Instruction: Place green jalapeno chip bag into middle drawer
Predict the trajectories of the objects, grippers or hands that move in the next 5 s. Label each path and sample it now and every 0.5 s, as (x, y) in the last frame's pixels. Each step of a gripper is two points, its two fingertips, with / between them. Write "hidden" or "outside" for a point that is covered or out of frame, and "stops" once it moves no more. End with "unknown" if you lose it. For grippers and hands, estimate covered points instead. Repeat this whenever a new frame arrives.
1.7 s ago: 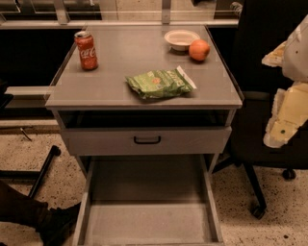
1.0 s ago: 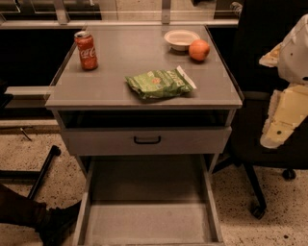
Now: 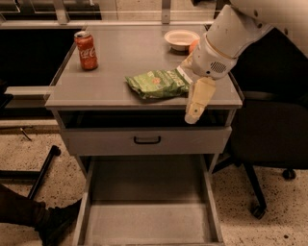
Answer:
green jalapeno chip bag: (161, 84) (161, 84) (161, 84) (161, 84) (161, 84) (161, 84) (161, 85) (160, 83) (163, 80) (183, 80) (189, 102)
robot gripper with yellow fingers: (190, 121)/(181, 65) (185, 117)/(176, 64) (180, 108)/(172, 59) (175, 99)/(169, 54) (172, 98)/(167, 55) (169, 99)/(165, 61) (167, 98)/(163, 71) (167, 91)/(165, 76) (170, 86)/(168, 74) (192, 88)/(190, 74) (198, 110)/(195, 95)

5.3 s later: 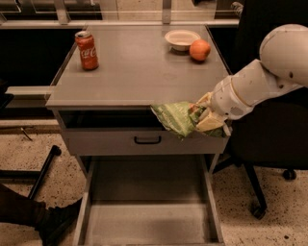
green jalapeno chip bag: (190, 120) (191, 126) (186, 150) (179, 176) (175, 188) (167, 192) (153, 196) (148, 196) (142, 195) (135, 199) (137, 204)
robot gripper with yellow fingers: (198, 128)/(195, 112) (199, 134)/(196, 118) (194, 158)/(190, 141) (188, 183)/(183, 166) (186, 194)/(180, 177) (176, 198)/(171, 181) (160, 203)/(157, 187) (154, 203)/(152, 187) (149, 202)/(146, 187) (140, 207)/(139, 193) (140, 213)/(141, 199)

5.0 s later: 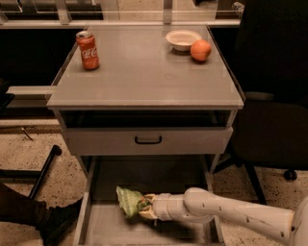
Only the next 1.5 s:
robot gripper with yellow fingers: (140, 213)/(141, 199) (144, 213)/(145, 199) stops

